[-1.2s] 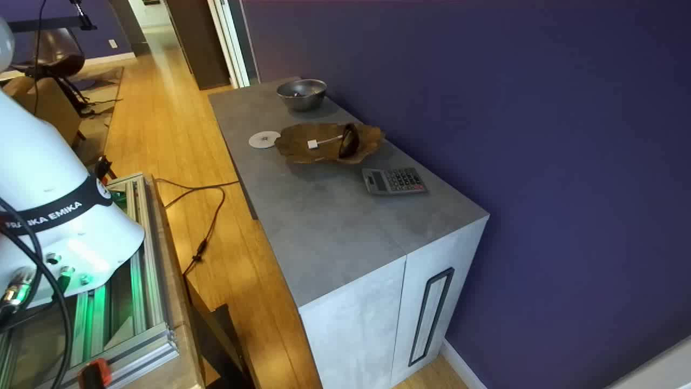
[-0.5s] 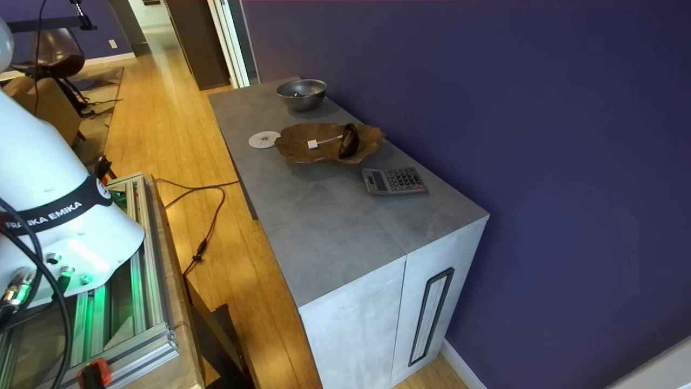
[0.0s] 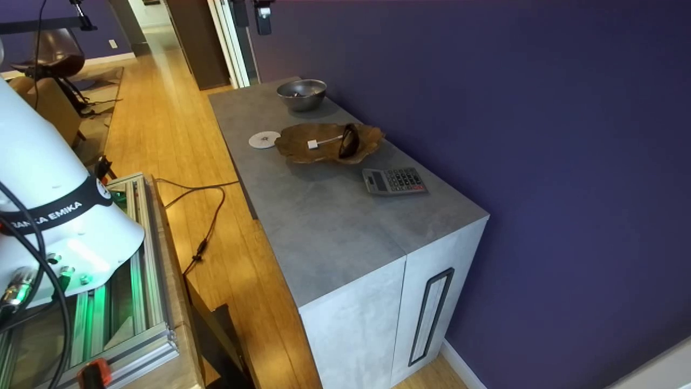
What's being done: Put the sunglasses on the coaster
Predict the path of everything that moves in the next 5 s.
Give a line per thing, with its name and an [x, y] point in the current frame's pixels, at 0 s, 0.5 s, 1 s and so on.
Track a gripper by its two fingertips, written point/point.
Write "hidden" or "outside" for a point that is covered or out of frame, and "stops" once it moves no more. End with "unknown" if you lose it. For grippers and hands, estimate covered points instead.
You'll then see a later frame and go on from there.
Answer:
dark sunglasses: [349, 142] [349, 142] [349, 142] [349, 142] [349, 142] [349, 142] [350, 141] [340, 132] [305, 104] [275, 94] [264, 75]
gripper: [267, 35]/[247, 29] [274, 88]/[254, 82] [315, 91]/[294, 82] [335, 134]/[316, 122] [350, 123]/[328, 114] [365, 134]/[343, 130] [363, 144]/[355, 142] [351, 139]/[347, 138] [312, 112]/[308, 111] [279, 104]/[275, 103] [274, 70]/[270, 70]

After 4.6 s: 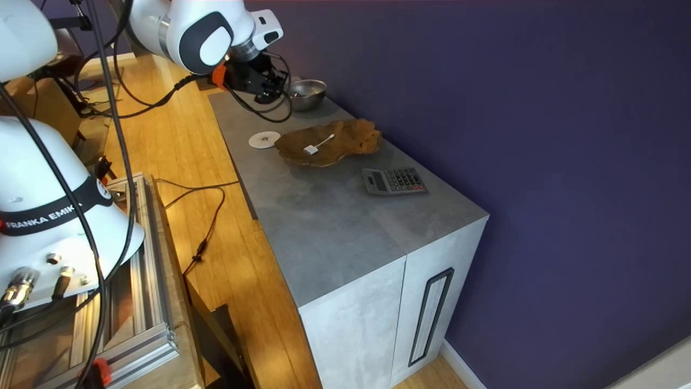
dark sunglasses: [269, 92] [263, 71] [250, 84] [235, 106] [241, 112] [249, 117] [254, 124] [264, 127] stops
gripper: [278, 96]/[274, 95] [273, 67]/[269, 68] [272, 91]/[268, 91] [245, 111]/[241, 111] [248, 116]/[244, 116] [258, 120]/[254, 121] [261, 126]/[258, 127] [272, 128]/[268, 129] stops

